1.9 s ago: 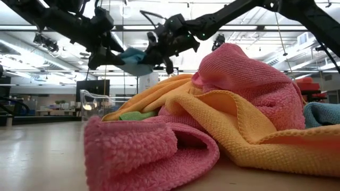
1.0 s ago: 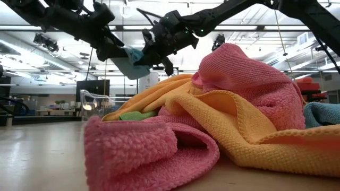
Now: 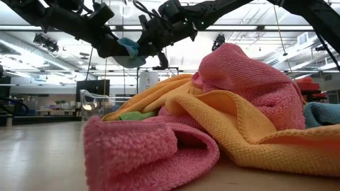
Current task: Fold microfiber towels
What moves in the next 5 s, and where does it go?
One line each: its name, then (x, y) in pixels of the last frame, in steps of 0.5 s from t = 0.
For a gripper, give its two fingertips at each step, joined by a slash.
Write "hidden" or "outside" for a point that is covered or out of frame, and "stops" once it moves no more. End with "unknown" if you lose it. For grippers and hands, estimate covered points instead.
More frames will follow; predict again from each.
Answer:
light blue microfiber towel: (129, 54) (129, 55) (128, 55) (127, 55) (125, 57) (119, 72) (114, 88) (110, 96) (107, 103) (102, 108) (101, 108)
robot's left gripper: (127, 45)/(132, 52) (130, 44)/(132, 48) (130, 44)/(131, 48) (130, 47)/(130, 47) (129, 46)/(129, 47) (122, 64)/(122, 65) (121, 78)/(121, 79) (117, 90)/(117, 91) (115, 95)/(115, 95) (110, 100)/(110, 102) (110, 99)/(110, 105)
robot's right gripper: (129, 51)/(129, 49) (131, 53)/(130, 51) (130, 52)/(129, 50) (129, 51)/(128, 49) (130, 54)/(128, 49) (141, 66)/(137, 61) (146, 72)/(142, 67) stops

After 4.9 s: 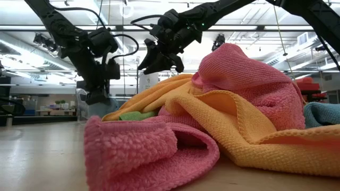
light blue microfiber towel: (101, 108) (100, 107) (98, 106) (99, 105) (101, 103) (101, 101) (97, 102) (93, 105) (89, 109) stops
clear plastic bin: (116, 107) (115, 106) (114, 106) (114, 106) (114, 106) (113, 106) (112, 106) (110, 106) stops
robot's left gripper: (110, 99)/(110, 104) (109, 99)/(108, 103) (104, 99)/(103, 101) (108, 93)/(107, 94) (105, 95)/(105, 95) (107, 91)/(107, 91) (101, 95)/(101, 95) (97, 105)/(97, 104) (94, 107)/(94, 107) (95, 103)/(94, 105) (116, 77)/(117, 78)
robot's right gripper: (144, 70)/(139, 66) (144, 70)/(139, 66) (144, 70)/(139, 66) (143, 70)/(139, 66) (140, 66)/(135, 63) (141, 67)/(136, 64) (140, 67)/(136, 64) (140, 67)/(136, 64) (141, 68)/(137, 65) (143, 70)/(139, 67) (158, 56)/(156, 55)

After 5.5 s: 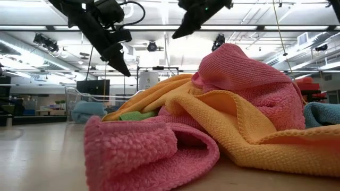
robot's left gripper: (129, 76)/(130, 76) (131, 59)/(131, 59) (123, 49)/(123, 49) (121, 54)/(121, 54) stops
robot's right gripper: (174, 35)/(174, 36) (180, 50)/(180, 51) (193, 47)/(193, 48) (209, 42)/(208, 45) (199, 37)/(198, 39) (199, 31)/(198, 34) (199, 30)/(198, 33) (198, 16)/(197, 20) (189, 50)/(188, 53) (167, 75)/(166, 77) (160, 78)/(159, 82)

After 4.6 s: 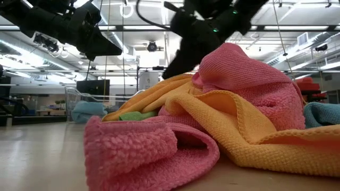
orange microfiber towel: (158, 97) (158, 97) (161, 90) (175, 57) (190, 36) (185, 50) (182, 52) (175, 60) (174, 71) stops
robot's left gripper: (121, 53)/(121, 52) (121, 54)/(121, 54) (121, 53)/(121, 52) (121, 53)/(121, 53) (121, 53)/(121, 53) (121, 54)/(121, 53) (121, 53)/(121, 53) (126, 51)/(126, 51) (138, 53)/(138, 53) (147, 50)/(148, 50) (161, 48)/(161, 49)
robot's right gripper: (163, 75)/(162, 77) (160, 80)/(160, 83) (165, 74)/(165, 74) (173, 3)/(173, 3) outside (183, 11)/(184, 11) (180, 7)/(180, 7) (176, 14)/(176, 14) (179, 31)/(179, 31) stops

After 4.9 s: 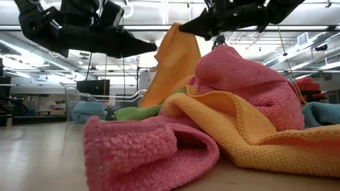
orange microfiber towel: (174, 72) (174, 73) (175, 74) (172, 75) (168, 75) (166, 80) (160, 87) (153, 96) (149, 97) stops
robot's left gripper: (157, 47)/(157, 47) (161, 58)/(165, 61) (160, 63)/(161, 64) (154, 44)/(154, 44) (161, 23)/(161, 23) (159, 29)/(159, 30) (150, 53)/(150, 54) (135, 66)/(135, 67) (133, 69)/(134, 70) (133, 70)/(133, 70) (132, 71)/(132, 72)
robot's right gripper: (179, 29)/(179, 29) (179, 30)/(179, 30) (180, 33)/(180, 33) (181, 28)/(180, 31) (177, 45)/(176, 49) (170, 40)/(172, 41) (154, 78)/(156, 76) (151, 98)/(152, 96) (148, 122)/(150, 118) (145, 118)/(146, 117) (147, 113)/(148, 112)

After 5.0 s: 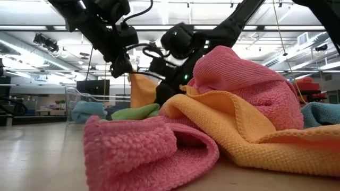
green microfiber towel: (140, 114) (141, 111) (146, 104) (138, 114) stops
robot's left gripper: (132, 71)/(132, 72) (133, 72)/(133, 72) (133, 72)/(133, 73) (138, 75)/(138, 76) stops
robot's right gripper: (147, 113)/(148, 112) (153, 101)/(154, 101) (167, 86)/(167, 86) (168, 80)/(168, 80) (143, 88)/(144, 86) (135, 104)/(136, 103) (134, 108)/(135, 107) (137, 104)/(137, 104) (139, 105)/(140, 105) (145, 99)/(145, 100) (147, 98)/(147, 98)

